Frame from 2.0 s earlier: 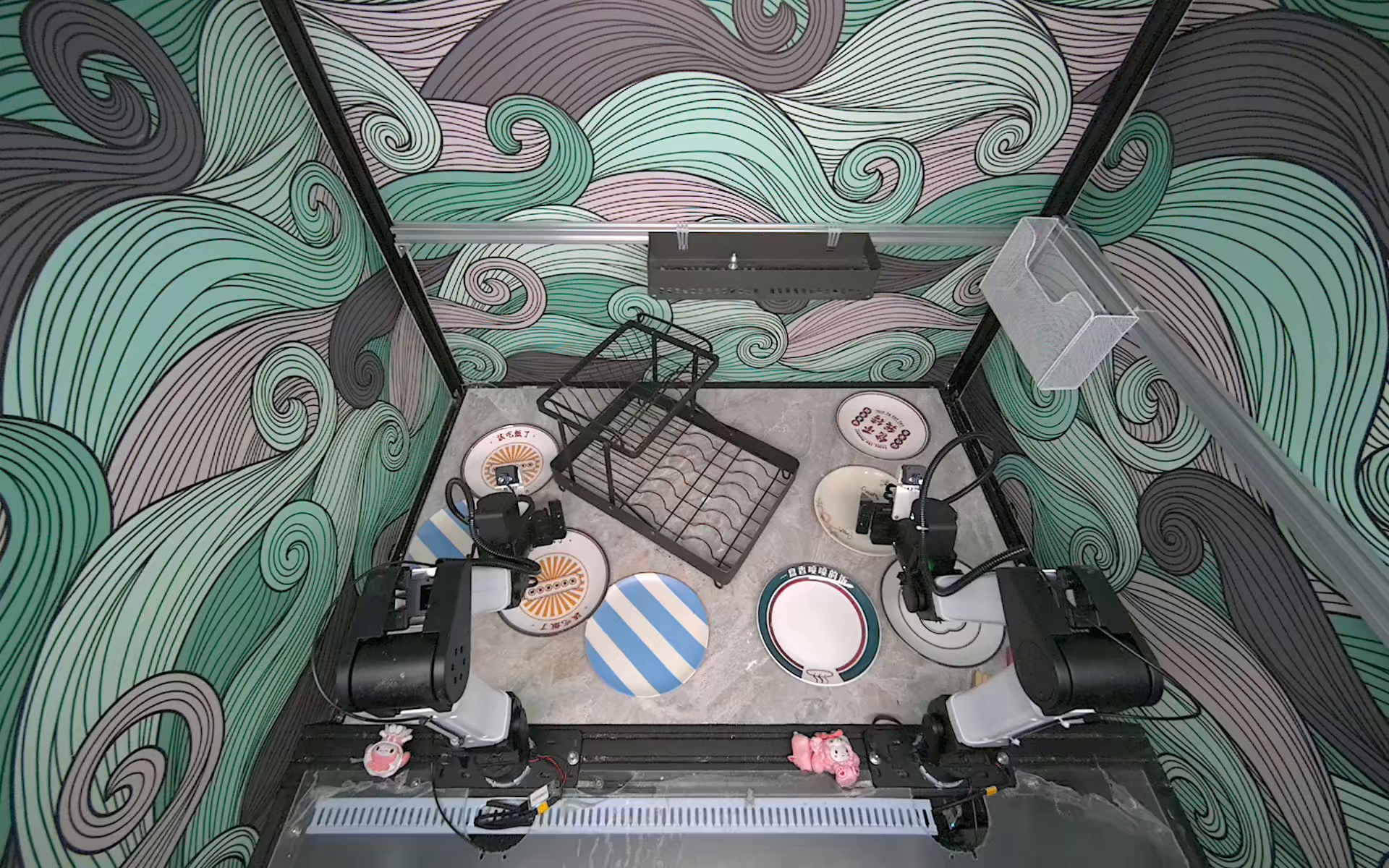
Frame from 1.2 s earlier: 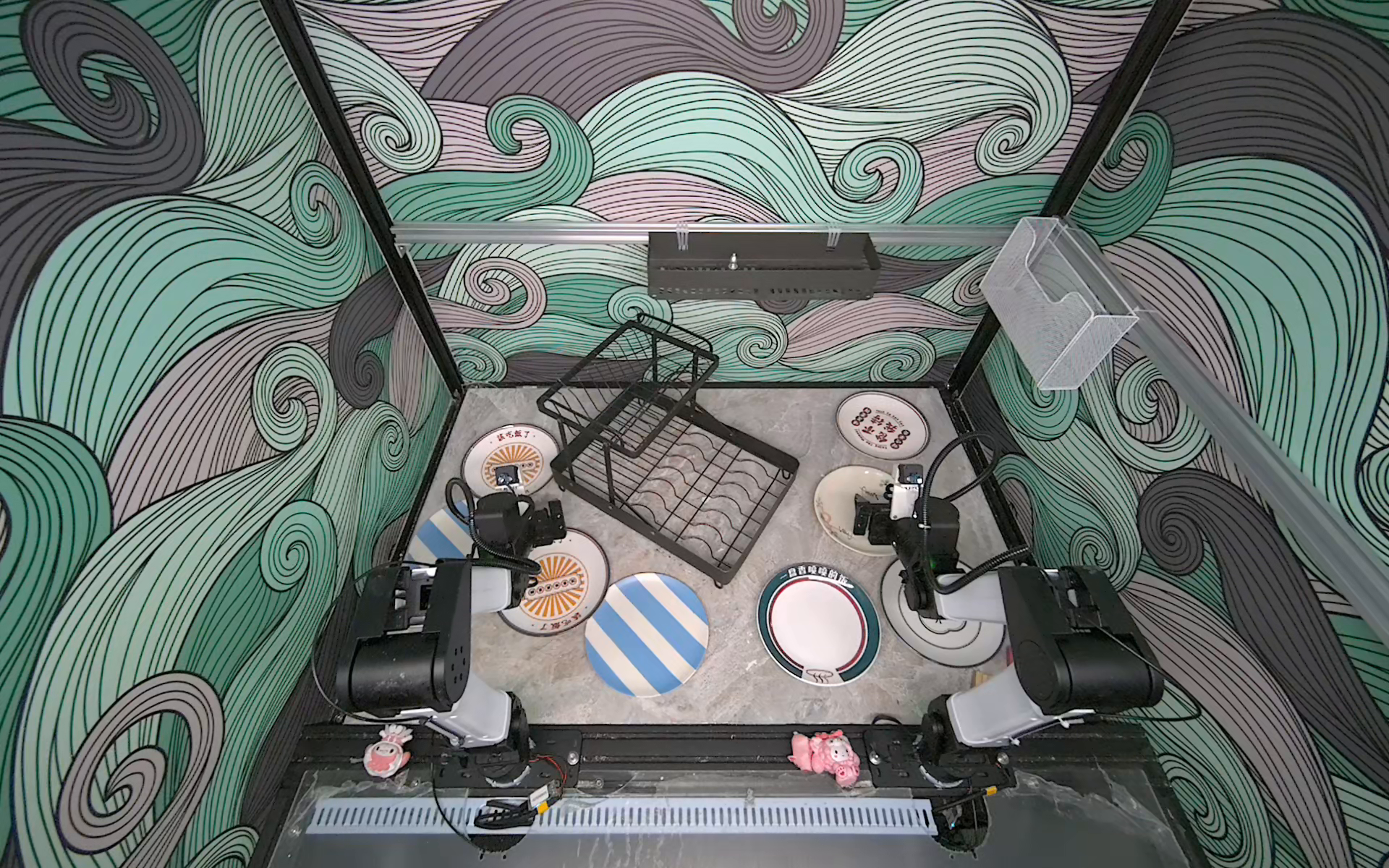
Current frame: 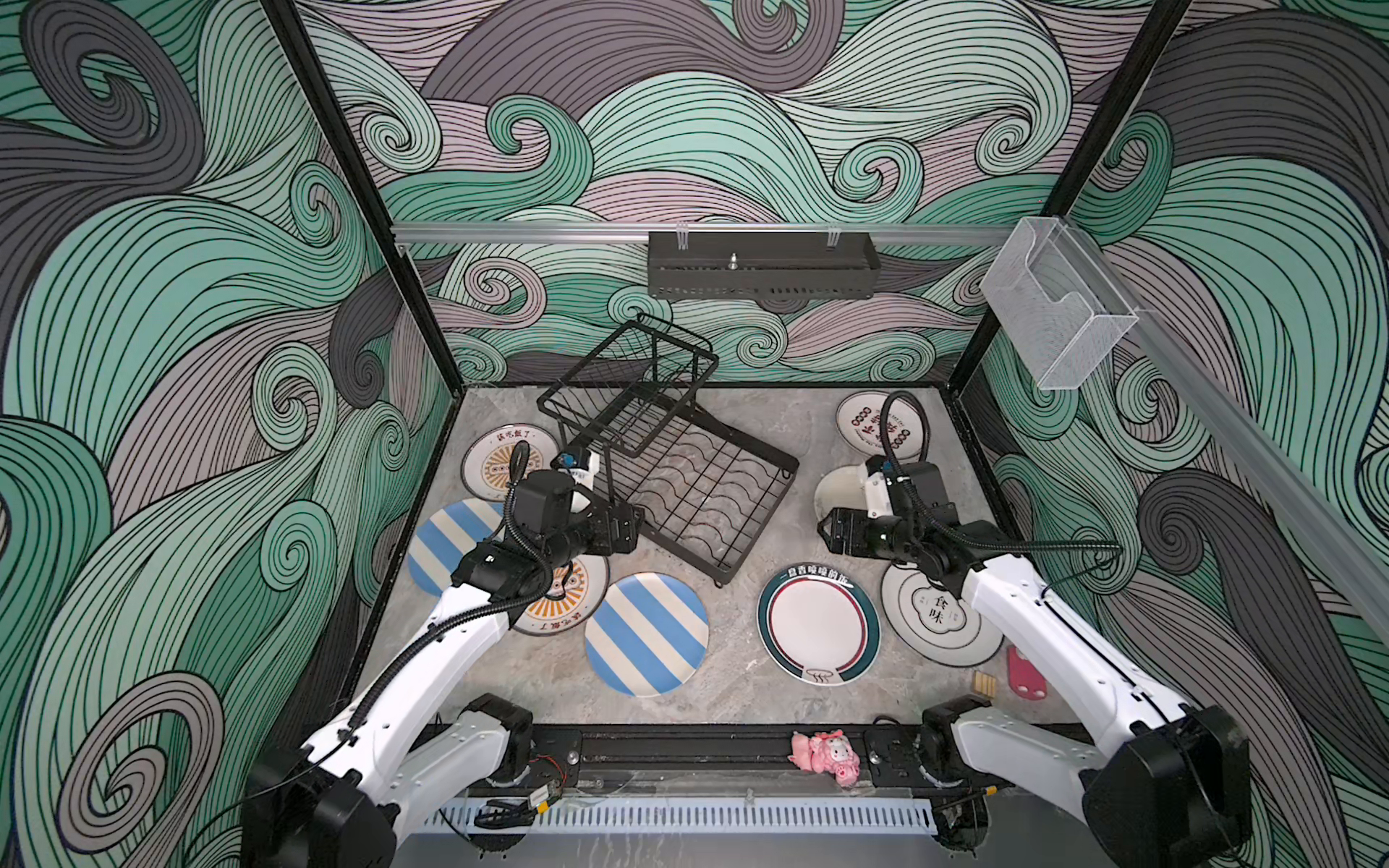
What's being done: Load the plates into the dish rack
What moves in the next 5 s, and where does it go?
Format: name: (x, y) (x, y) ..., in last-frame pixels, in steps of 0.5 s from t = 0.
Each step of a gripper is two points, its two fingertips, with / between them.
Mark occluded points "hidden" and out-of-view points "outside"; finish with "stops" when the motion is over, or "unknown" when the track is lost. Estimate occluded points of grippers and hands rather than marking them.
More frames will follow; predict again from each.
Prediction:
white plate with green and red rim: (818, 625) (818, 625) (818, 625) (818, 625) (816, 617) (814, 609) (815, 601) (833, 576) (836, 496) (773, 382) (711, 313)
left gripper: (638, 542)/(642, 514) (671, 595)/(684, 571) (671, 605)/(688, 582) (664, 605)/(677, 582) (661, 605)/(672, 580) (658, 604)/(668, 578) (656, 600)/(664, 574) (651, 580)/(658, 554) (624, 544)/(628, 517) (609, 531)/(611, 503) (605, 527)/(608, 501)
right gripper: (825, 545)/(827, 519) (842, 610)/(849, 586) (851, 634)/(864, 612) (855, 640)/(866, 625) (857, 639)/(865, 626) (860, 639)/(864, 627) (865, 634)/(867, 623) (880, 604)/(884, 592) (883, 528)/(884, 514) (822, 411)/(822, 396) (755, 352)/(754, 337)

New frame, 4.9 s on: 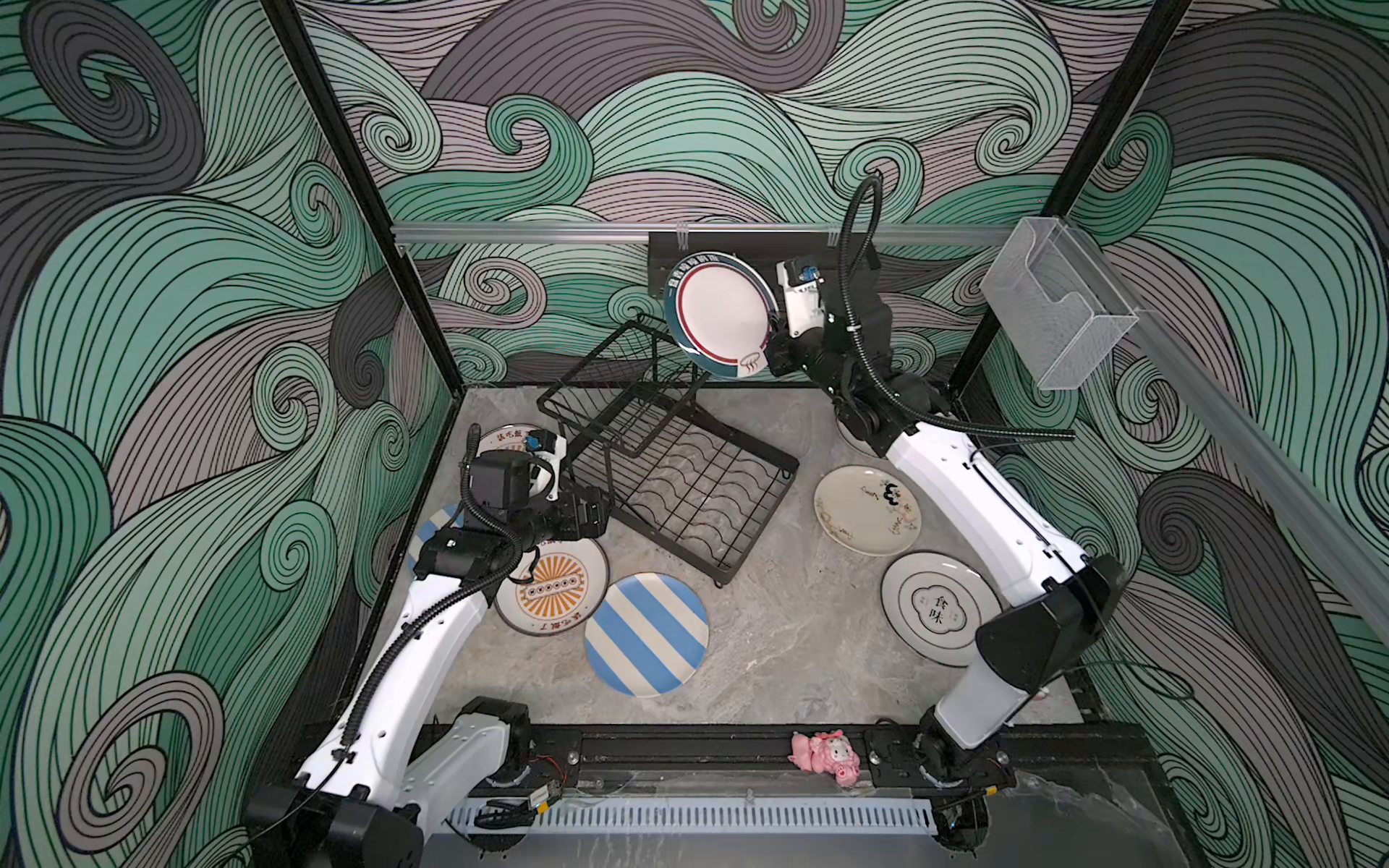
white plate with green and red rim: (721, 315) (675, 308) (667, 297) (661, 303) (652, 308) (649, 310) (654, 315) (660, 321) stops
right gripper: (766, 354)/(766, 339) (710, 345)/(708, 330) (700, 336)/(698, 321) (691, 340)/(689, 324) (678, 344)/(676, 329) (673, 347)/(671, 331) (676, 353)/(674, 338) (680, 360)/(678, 345) (682, 359)/(680, 344) (685, 355)/(683, 340) (690, 343)/(686, 325)

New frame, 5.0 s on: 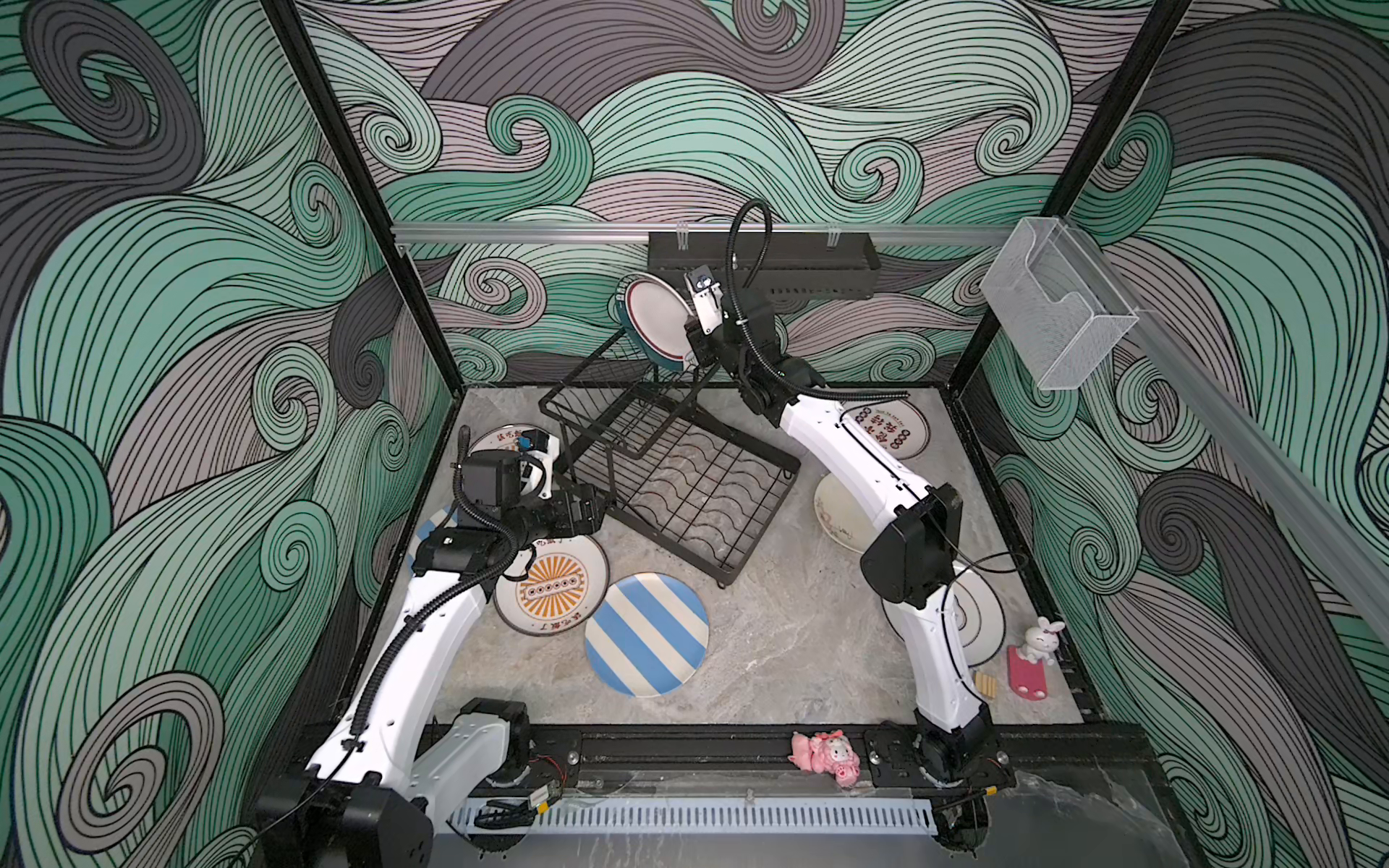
right gripper: (690, 343)/(686, 325) (688, 350)/(680, 329) (690, 357)/(685, 339) (690, 353)/(686, 337) (695, 345)/(692, 330) (698, 348)/(696, 333) (697, 351)/(695, 336) (697, 354)/(694, 339) (691, 358)/(689, 343) (688, 358)/(681, 337) (724, 385)/(712, 354)

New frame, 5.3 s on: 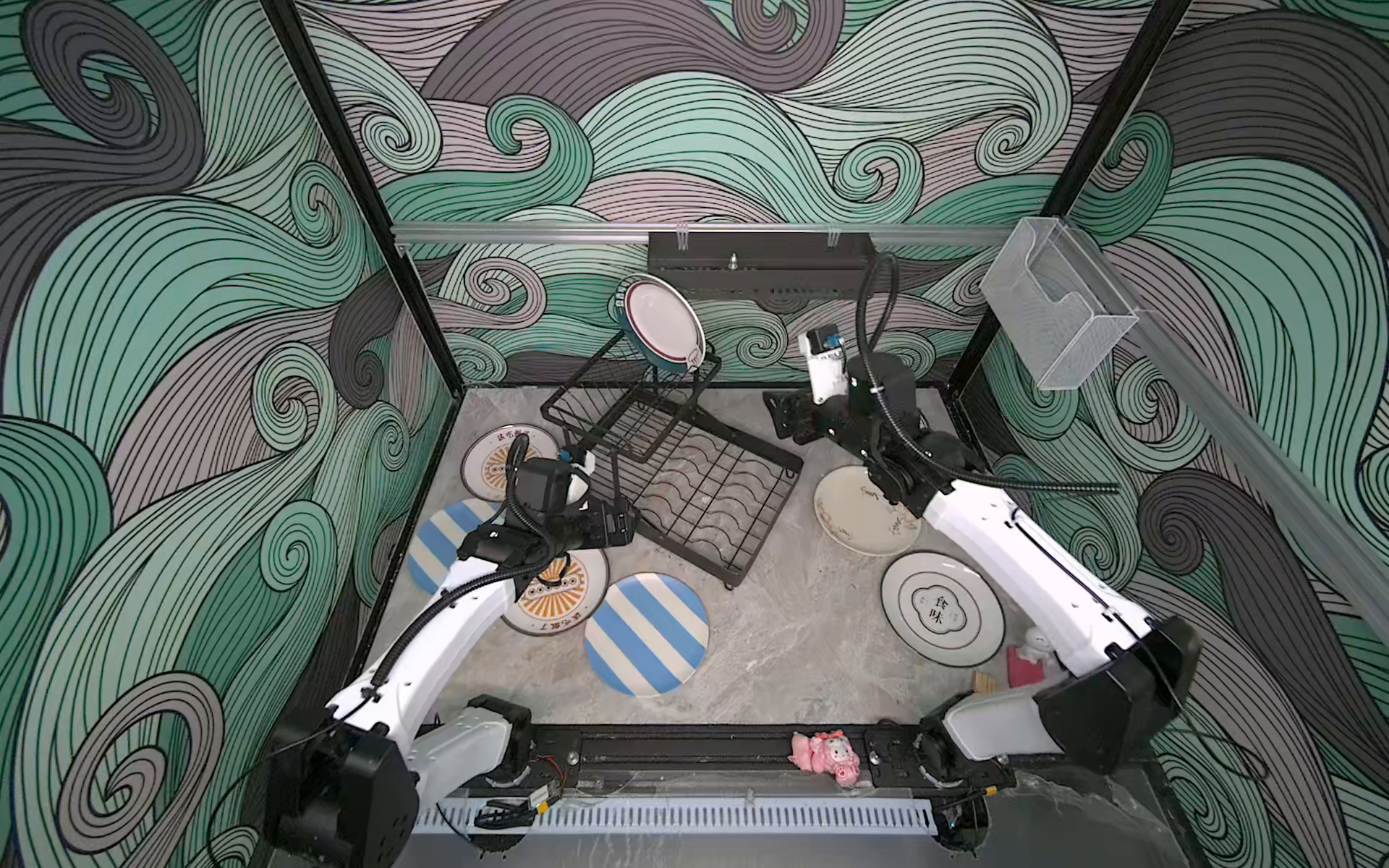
left gripper: (632, 536)/(634, 510) (634, 514)/(632, 490) (621, 509)/(619, 486) (613, 507)/(611, 486) (608, 506)/(606, 487) (605, 506)/(603, 488) (607, 509)/(605, 489) (605, 518)/(602, 494) (598, 529)/(596, 505) (602, 543)/(598, 518) (605, 558)/(601, 532)
right gripper: (775, 430)/(764, 397) (773, 536)/(766, 512) (764, 538)/(760, 515) (747, 555)/(743, 533) (723, 584)/(719, 561) (724, 574)/(717, 549) (731, 484)/(720, 457) (706, 386)/(692, 355) (701, 396)/(686, 366) (734, 464)/(718, 433) (766, 532)/(751, 501)

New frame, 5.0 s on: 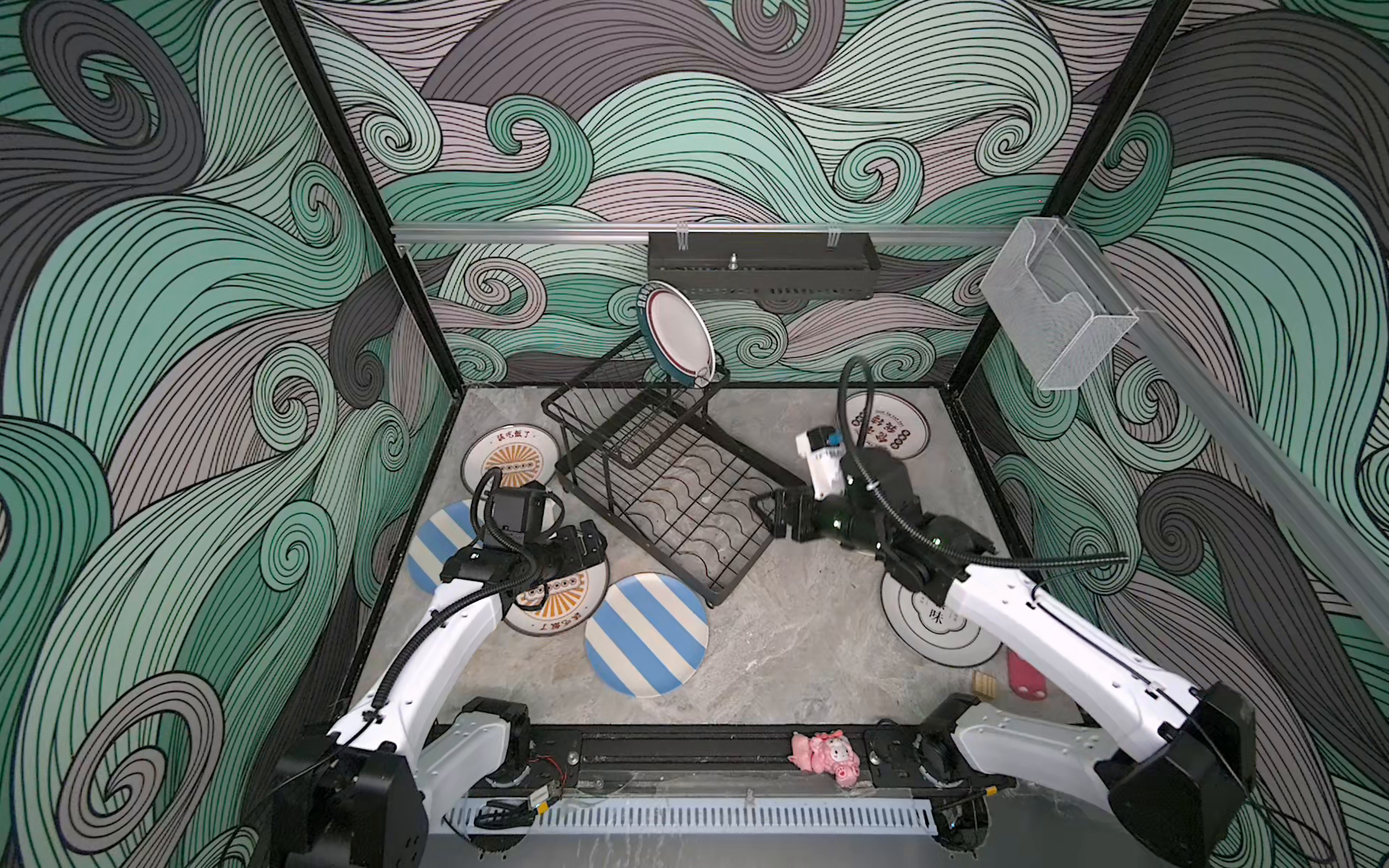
white plate with green and red rim: (677, 334) (677, 334) (677, 334) (677, 334) (677, 334) (677, 334) (676, 332) (676, 331) (674, 329) (671, 325) (664, 307)
left gripper: (605, 558)/(601, 532) (619, 597)/(612, 573) (621, 601)/(614, 577) (624, 603)/(618, 581) (621, 582)/(619, 558) (615, 558)/(617, 532) (611, 549)/(612, 524) (607, 541)/(606, 516) stops
right gripper: (766, 532)/(751, 501) (753, 623)/(738, 603) (736, 627)/(723, 614) (730, 623)/(721, 610) (741, 534)/(728, 510) (750, 438)/(733, 404) (732, 406)/(718, 375) (715, 373)/(704, 346) (701, 346)/(693, 324) (699, 343)/(694, 328) (699, 334)/(694, 319)

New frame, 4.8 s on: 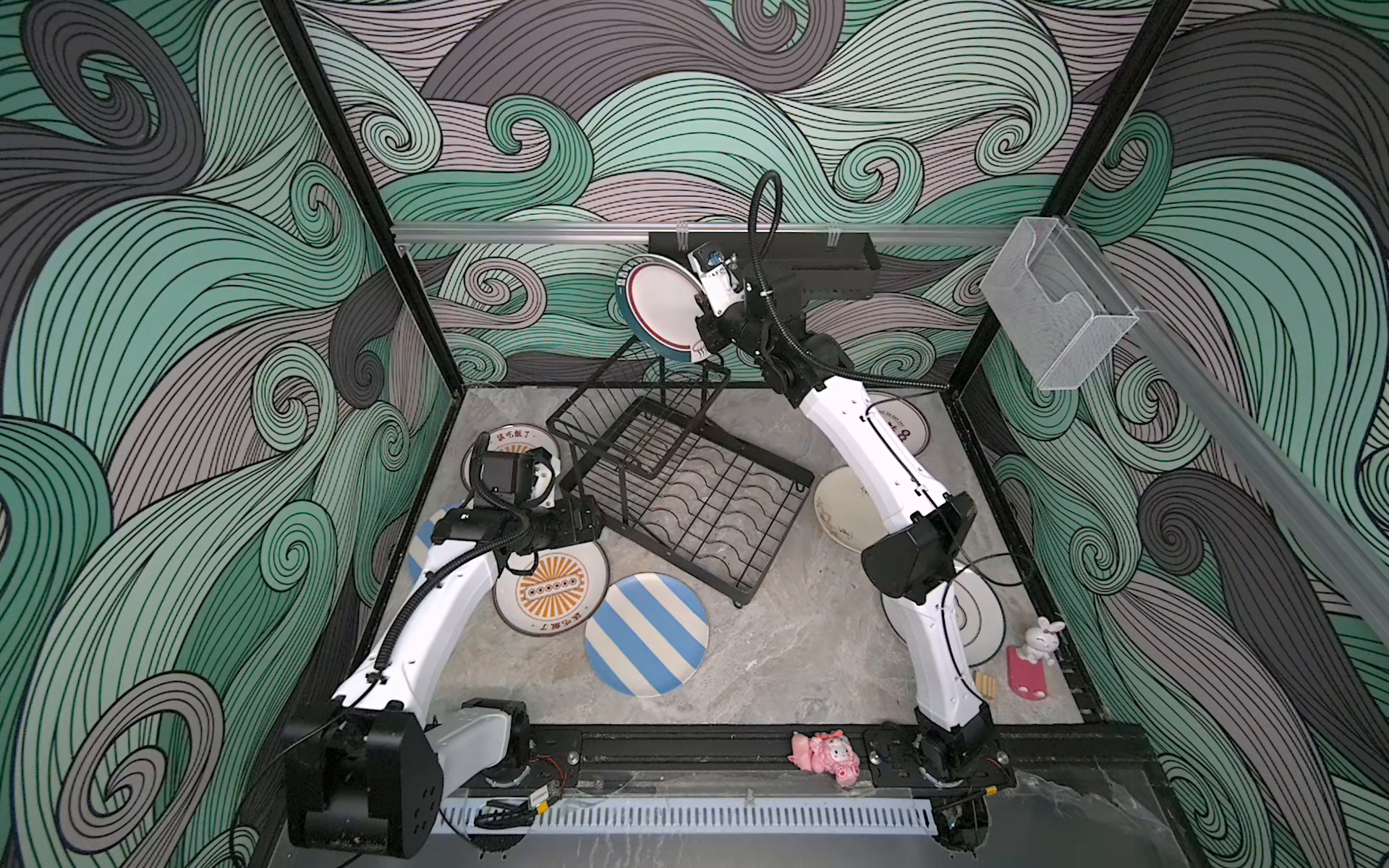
white plate with green and red rim: (664, 308) (664, 306) (666, 321) (668, 307) (667, 311) (665, 314) (662, 317) (677, 323) stops
right gripper: (699, 332)/(694, 317) (699, 336)/(694, 321) (694, 352)/(690, 339) (698, 342)/(694, 330) (697, 346)/(693, 334) (695, 350)/(691, 339) (694, 354)/(690, 343) (708, 358)/(703, 347) (703, 354)/(699, 341) (699, 354)/(690, 328) (714, 371)/(701, 343)

